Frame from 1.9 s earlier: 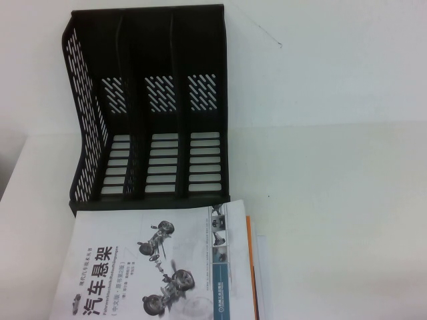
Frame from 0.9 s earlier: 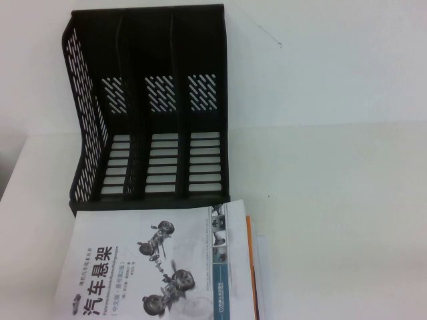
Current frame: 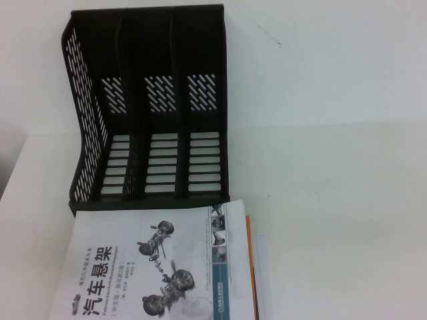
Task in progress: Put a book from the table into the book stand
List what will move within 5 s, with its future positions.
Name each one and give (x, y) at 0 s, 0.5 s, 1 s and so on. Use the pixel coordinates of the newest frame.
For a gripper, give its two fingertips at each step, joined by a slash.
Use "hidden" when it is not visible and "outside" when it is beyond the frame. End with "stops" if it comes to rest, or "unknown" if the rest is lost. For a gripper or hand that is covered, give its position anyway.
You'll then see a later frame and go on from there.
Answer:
white book with car suspension cover: (152, 269) (152, 269) (152, 269) (149, 269) (138, 270) (136, 270) (134, 270) (133, 270) (124, 271) (114, 271) (111, 271)
robot's left gripper: outside (7, 234)/(7, 234) (21, 220)/(21, 220) (36, 217)/(36, 217) (39, 217)/(39, 217) (11, 211)/(11, 211) (15, 213)/(15, 213) (15, 212)/(15, 212) (16, 209)/(16, 209) (7, 201)/(7, 201) outside
robot's right gripper: outside (397, 239)/(397, 239) (276, 260)/(277, 260) (257, 278)/(258, 278) (230, 280)/(230, 280) (231, 280)/(232, 280) (245, 287)/(245, 287) (232, 282)/(233, 282) (223, 281)/(224, 281) (207, 280)/(207, 280) (256, 215)/(257, 215)

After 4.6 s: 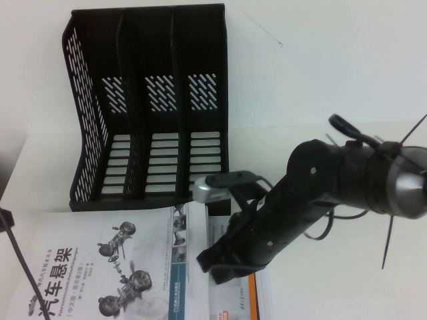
white book with car suspension cover: (111, 271) (111, 271) (111, 271) (102, 270) (92, 270) (83, 269) (67, 198) (50, 127) (32, 76) (59, 85) (75, 110)
robot's left gripper: (3, 195)/(3, 195) outside (5, 229)/(19, 207) (45, 252)/(59, 229) (60, 241)/(64, 234) (15, 224)/(19, 218) outside outside outside outside (64, 22)/(71, 19)
robot's right gripper: (212, 279)/(212, 279) (261, 213)/(261, 213) (257, 274)/(257, 273) (240, 272)/(240, 272) (239, 270)/(239, 269) (239, 269)/(239, 269) (238, 281)/(238, 281) (236, 288)/(236, 288) (234, 291)/(235, 291) (234, 287)/(234, 287) (234, 285)/(234, 285)

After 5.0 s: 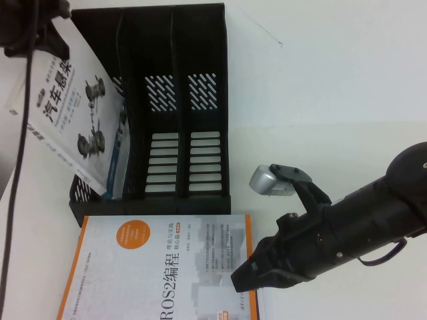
white book with car suspension cover: (75, 110) (83, 112) (89, 113) stops
robot's left gripper: (64, 22)/(71, 19) (60, 26)/(83, 16) outside outside outside outside outside outside outside outside outside
robot's right gripper: (234, 285)/(234, 285) (234, 284)/(234, 284) (280, 236)/(280, 236) outside outside outside outside stops

